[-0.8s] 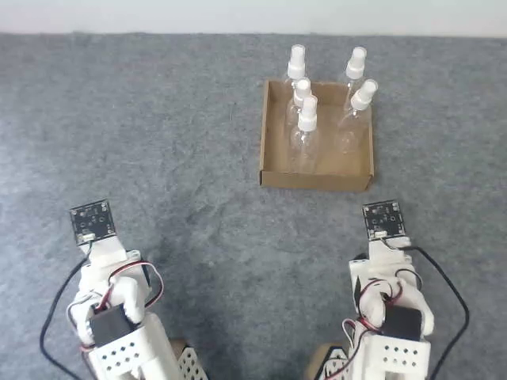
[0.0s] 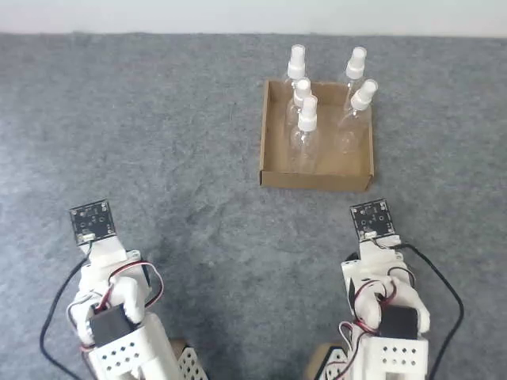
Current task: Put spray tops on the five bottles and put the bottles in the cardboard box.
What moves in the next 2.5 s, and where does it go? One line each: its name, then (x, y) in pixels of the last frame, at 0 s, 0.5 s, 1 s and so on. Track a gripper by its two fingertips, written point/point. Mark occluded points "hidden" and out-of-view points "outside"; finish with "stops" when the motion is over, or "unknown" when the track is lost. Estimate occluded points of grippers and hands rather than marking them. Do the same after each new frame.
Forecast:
left gripper: (116, 249)/(109, 250) (116, 249)/(109, 250) (123, 246)/(116, 248) (169, 244)/(163, 243) (178, 243)/(172, 242) (178, 243)/(172, 242)

